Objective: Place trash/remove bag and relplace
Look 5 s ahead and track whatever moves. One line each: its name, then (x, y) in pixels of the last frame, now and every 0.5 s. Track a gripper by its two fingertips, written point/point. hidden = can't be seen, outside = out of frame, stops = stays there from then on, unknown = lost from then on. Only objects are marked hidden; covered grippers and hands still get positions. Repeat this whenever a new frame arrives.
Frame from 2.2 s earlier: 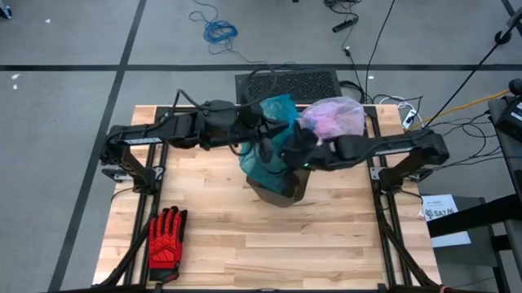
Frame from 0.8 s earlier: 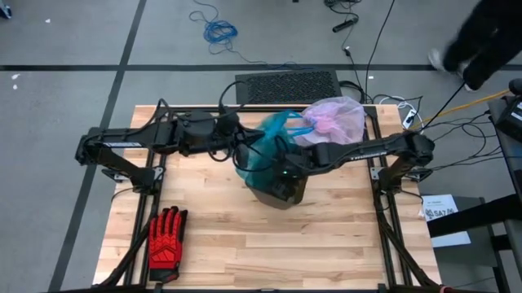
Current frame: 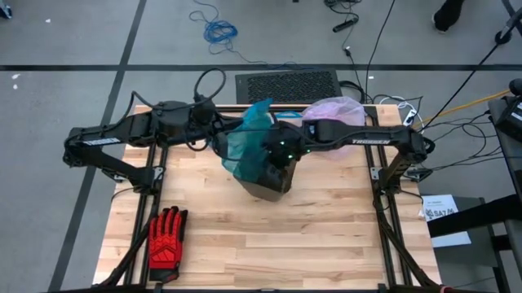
teal trash bag: (252, 147) (250, 143) (251, 145) (252, 146) (254, 148) (257, 150) (259, 151) stops
robot's left gripper: (242, 120)/(242, 120) (247, 118)/(247, 118) (257, 132)/(257, 132) (258, 130)/(258, 130) (257, 123)/(257, 123) (260, 128)/(260, 128) (274, 155)/(274, 155) (273, 167)/(273, 167) (273, 167)/(273, 167) (275, 160)/(275, 160) (274, 155)/(274, 155)
robot's right gripper: (262, 165)/(262, 165) (249, 158)/(249, 158) (269, 171)/(269, 171) (274, 169)/(274, 169) (254, 155)/(254, 155) (279, 165)/(279, 165) (283, 167)/(283, 167) (270, 159)/(270, 159) (297, 173)/(297, 173) (312, 176)/(312, 176) (301, 160)/(301, 160)

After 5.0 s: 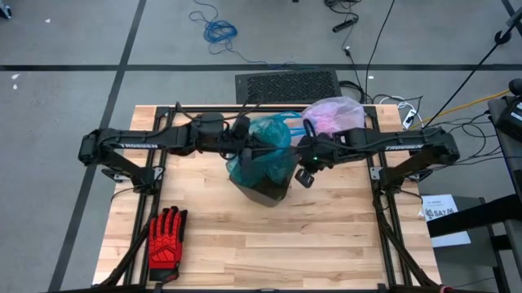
teal trash bag: (262, 151) (257, 152) (253, 154) (250, 156) (250, 155) (251, 153) (252, 153) stops
robot's left gripper: (274, 155)/(274, 155) (274, 150)/(274, 150) (274, 150)/(274, 150) (270, 146)/(270, 146) (266, 142)/(266, 142) (272, 148)/(272, 148) (270, 175)/(270, 175) (268, 172)/(268, 172) (265, 175)/(264, 178) (263, 170)/(262, 178) (251, 162)/(250, 171)
robot's right gripper: (301, 160)/(301, 160) (294, 160)/(294, 160) (277, 170)/(277, 170) (263, 170)/(263, 170) (259, 177)/(259, 177) (287, 135)/(287, 135) (259, 138)/(259, 138) (259, 168)/(259, 168) (258, 166)/(258, 166) stops

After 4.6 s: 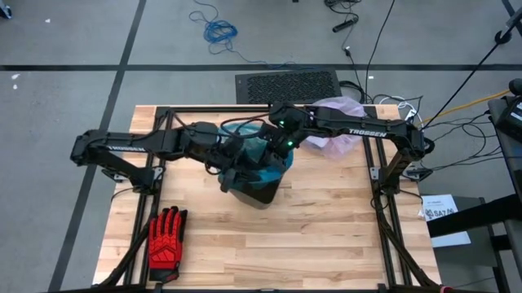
robot's left gripper: (262, 171)/(261, 179) (249, 162)/(248, 170) (250, 155)/(250, 162) (253, 165)/(253, 165) (238, 177)/(238, 177) (229, 194)/(229, 194) (233, 158)/(233, 158) (250, 179)/(250, 179) (233, 197)/(233, 197) stops
robot's right gripper: (258, 166)/(258, 166) (256, 163)/(256, 163) (258, 168)/(258, 168) (265, 174)/(265, 174) (268, 178)/(268, 178) (274, 178)/(274, 178) (276, 182)/(276, 182) (276, 182)/(276, 182) (281, 181)/(281, 181) (287, 187)/(287, 187) (286, 185)/(286, 185)

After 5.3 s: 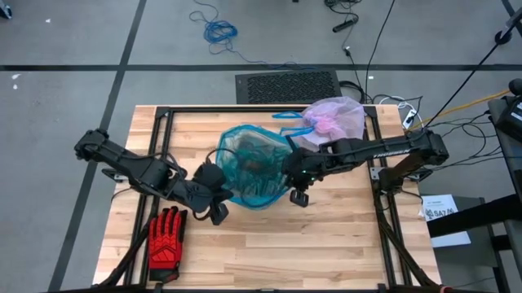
teal trash bag: (254, 165) (259, 173) stops
robot's left gripper: (233, 194)/(233, 194) (253, 208)/(253, 208) (255, 204)/(255, 204) (247, 199)/(247, 199) (248, 209)/(249, 210) (253, 192)/(253, 192) (231, 158)/(231, 158) (239, 162)/(239, 162) (229, 170)/(229, 170) (223, 176)/(223, 176) (216, 179)/(216, 179)
robot's right gripper: (285, 184)/(285, 184) (285, 188)/(285, 188) (290, 186)/(290, 186) (294, 181)/(294, 181) (304, 173)/(304, 173) (289, 153)/(289, 153) (281, 149)/(281, 149) (283, 142)/(283, 141) stops

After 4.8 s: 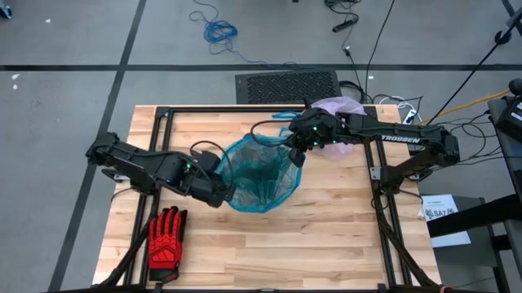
teal trash bag: (261, 173) (261, 172) (262, 172) (261, 172) (261, 171) (260, 168) (256, 161) (251, 161) (248, 161) (243, 160) (243, 161)
brown trash bin: (262, 173) (262, 172) (262, 172) (262, 172) (262, 172) (261, 171) (255, 165) (251, 164) (248, 164) stops
robot's left gripper: (221, 180)/(221, 180) (215, 178)/(215, 178) (215, 177)/(215, 177) (215, 146)/(215, 146) (250, 147)/(250, 147) (247, 138)/(247, 138) (242, 135)/(242, 135) (238, 138)/(238, 138) (229, 139)/(229, 139) (220, 143)/(220, 143) (220, 173)/(220, 173)
robot's right gripper: (283, 142)/(283, 142) (292, 145)/(292, 145) (292, 146)/(292, 146) (293, 140)/(293, 140) (291, 137)/(291, 137) (291, 136)/(291, 136) (289, 144)/(289, 144) (281, 154)/(281, 154) stops

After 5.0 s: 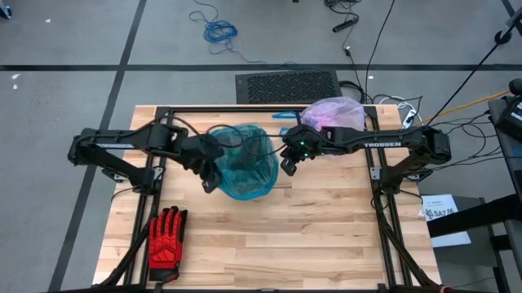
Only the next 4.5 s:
teal trash bag: (243, 161) (242, 163) (243, 163) (247, 163) (250, 164) (261, 169) (262, 171) (261, 171) (258, 174) (259, 175)
brown trash bin: (244, 164) (243, 166) (244, 165) (248, 164) (251, 165) (261, 171) (262, 172) (261, 173) stops
robot's left gripper: (220, 173)/(220, 173) (212, 187)/(212, 187) (213, 176)/(213, 176) (222, 179)/(222, 179) (230, 178)/(230, 178) (233, 181)/(233, 181) (219, 155)/(219, 155) (228, 143)/(228, 143) (233, 147)/(233, 147) (237, 152)/(237, 152)
robot's right gripper: (280, 154)/(280, 154) (280, 157)/(280, 157) (280, 155)/(280, 155) (273, 153)/(273, 153) (274, 167)/(274, 167) (290, 171)/(290, 171) (300, 144)/(300, 144) (288, 142)/(288, 142) (287, 147)/(287, 147) (288, 149)/(288, 149)

